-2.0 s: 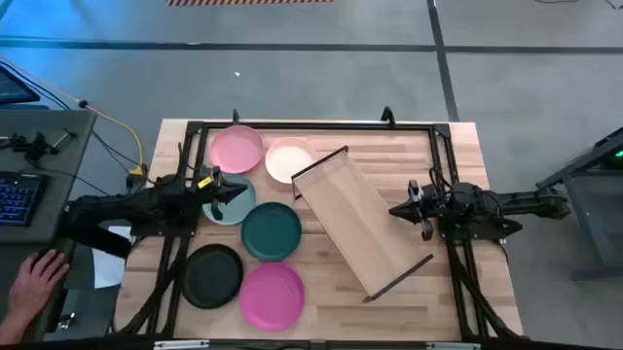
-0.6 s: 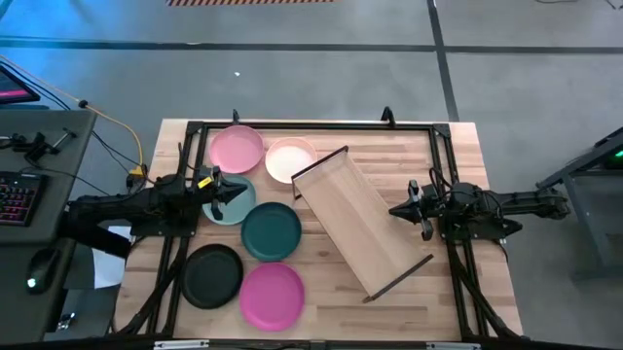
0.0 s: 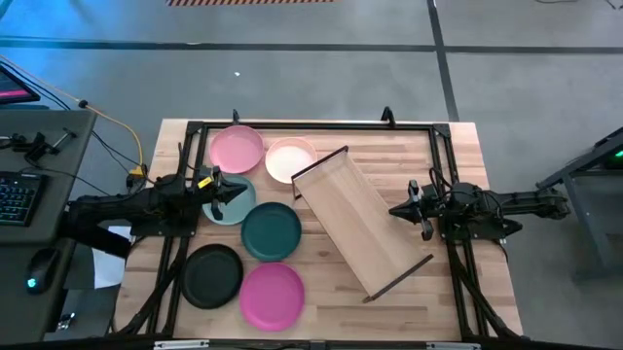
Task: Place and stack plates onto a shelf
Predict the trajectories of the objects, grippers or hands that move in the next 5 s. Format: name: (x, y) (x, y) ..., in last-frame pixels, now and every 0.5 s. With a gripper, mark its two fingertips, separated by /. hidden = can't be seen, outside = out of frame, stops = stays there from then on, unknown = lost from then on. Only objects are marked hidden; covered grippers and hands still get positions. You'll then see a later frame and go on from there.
robot's left gripper: (247, 188)/(247, 188) (247, 188)/(247, 188) (247, 188)/(247, 188) (247, 188)/(247, 188) (247, 187)/(247, 188) (247, 187)/(247, 188) (246, 184)/(246, 184) (238, 143)/(239, 144) (242, 166)/(250, 170) (248, 163)/(257, 168) (247, 163)/(250, 166)
robot's right gripper: (390, 212)/(390, 212) (390, 212)/(390, 212) (390, 212)/(390, 212) (392, 204)/(392, 204) (418, 153)/(418, 153) (381, 141)/(381, 141) (362, 154)/(362, 154) (362, 152)/(362, 152) (377, 148)/(377, 148) stops

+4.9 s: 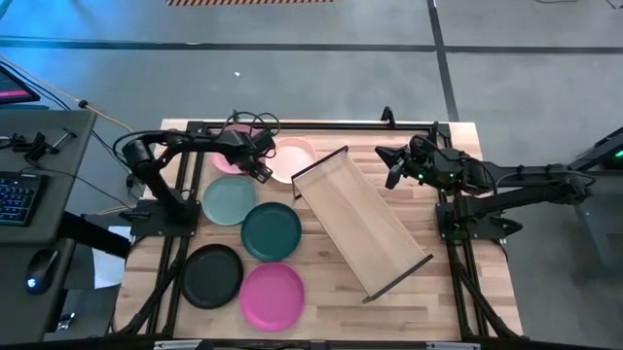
light pink plate: (237, 149) (226, 137) (286, 154) (345, 174) (346, 192) (341, 185) (339, 191) (339, 190) (340, 189) (343, 183) (343, 183)
robot's left gripper: (246, 165)/(252, 170) (247, 145)/(247, 145) (285, 148)/(285, 148) (330, 203)/(330, 203) (331, 215)/(331, 215) (329, 209)/(329, 210) (329, 220)/(329, 221) (329, 216)/(328, 221) (329, 206)/(327, 216) (314, 172)/(315, 183) (287, 158)/(289, 167)
robot's right gripper: (376, 149)/(376, 149) (376, 149)/(376, 149) (385, 139)/(385, 139) (394, 135)/(394, 135) (395, 142)/(395, 142) (395, 143)/(395, 143) (395, 143)/(395, 143) (395, 143)/(395, 143) (395, 143)/(395, 143) (395, 143)/(395, 143) (391, 147)/(391, 147)

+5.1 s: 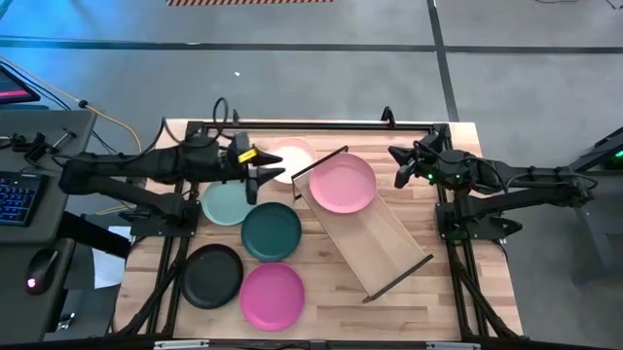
robot's left gripper: (282, 160)/(284, 169) (269, 168)/(270, 175) (268, 167)/(269, 175) (268, 168)/(269, 176) (276, 146)/(277, 148) (292, 140)/(292, 140) (319, 154)/(319, 154) (326, 159)/(326, 159) (328, 166)/(328, 166) (324, 156)/(324, 156) (327, 167)/(327, 167)
robot's right gripper: (389, 150)/(389, 150) (380, 155)/(380, 155) (381, 153)/(381, 153) (376, 156)/(376, 156) (365, 160)/(365, 160) (366, 159)/(366, 159) stops

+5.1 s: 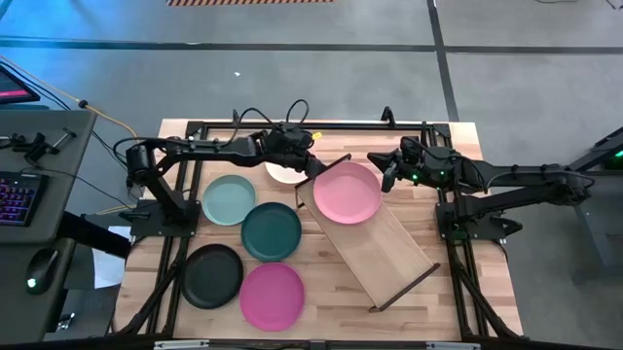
light pink plate: (348, 193) (349, 195) (349, 195) (349, 195) (349, 195) (348, 197) (344, 200) (340, 203) stops
robot's left gripper: (327, 169)/(327, 169) (326, 169)/(326, 169) (305, 125)/(305, 125) (262, 144)/(262, 144) (250, 145)/(250, 145) (251, 145)/(251, 145) (251, 145)/(251, 145) (251, 146)/(251, 146) (257, 155)/(257, 155) (262, 154)/(262, 154) (237, 186)/(243, 190)
robot's right gripper: (368, 155)/(368, 155) (371, 163)/(371, 163) (376, 169)/(376, 169) (377, 165)/(377, 165) (370, 164)/(370, 164) (368, 173)/(368, 173) (365, 182)/(365, 182) (377, 175)/(377, 175) (365, 170)/(365, 170) stops

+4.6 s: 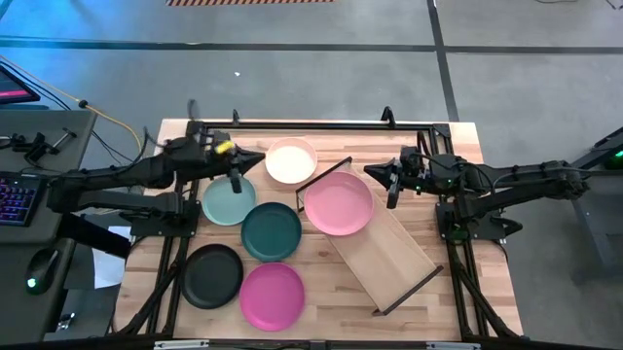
light teal plate: (229, 199) (229, 199) (229, 199) (231, 194) (239, 164) (279, 143) (348, 178) (362, 199) (348, 199) (342, 191) (346, 202)
robot's left gripper: (266, 155)/(266, 156) (235, 188)/(243, 193) (249, 188)/(258, 189) (254, 193)/(261, 194) (258, 179)/(258, 179) (284, 158)/(284, 158) (344, 215)/(344, 215) (362, 251)/(362, 251) (341, 228)/(341, 228) (341, 222)/(341, 222) (344, 228)/(344, 228)
robot's right gripper: (365, 169)/(365, 169) (365, 169)/(365, 169) (366, 169)/(366, 169) (366, 168)/(366, 168) (366, 168)/(366, 168) (369, 164)/(369, 164) (399, 142)/(399, 142) (407, 149)/(407, 149) (403, 153)/(403, 153) stops

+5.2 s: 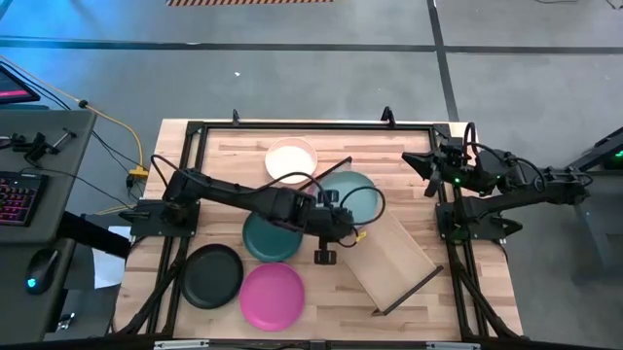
robot's left gripper: (344, 230)/(344, 230) (341, 223)/(341, 230) (331, 217)/(334, 229) (303, 201)/(307, 211) (281, 177)/(283, 187) (270, 163)/(270, 173) (272, 164)/(272, 174) (274, 150)/(277, 158) (256, 163)/(263, 164) (266, 167)/(273, 168) (264, 167)/(271, 167)
robot's right gripper: (402, 156)/(402, 156) (402, 156)/(402, 156) (399, 171)/(399, 171) (398, 179)/(398, 179) (389, 174)/(389, 174) (378, 170)/(378, 170) (380, 168)/(381, 162) (379, 173)/(381, 161) stops

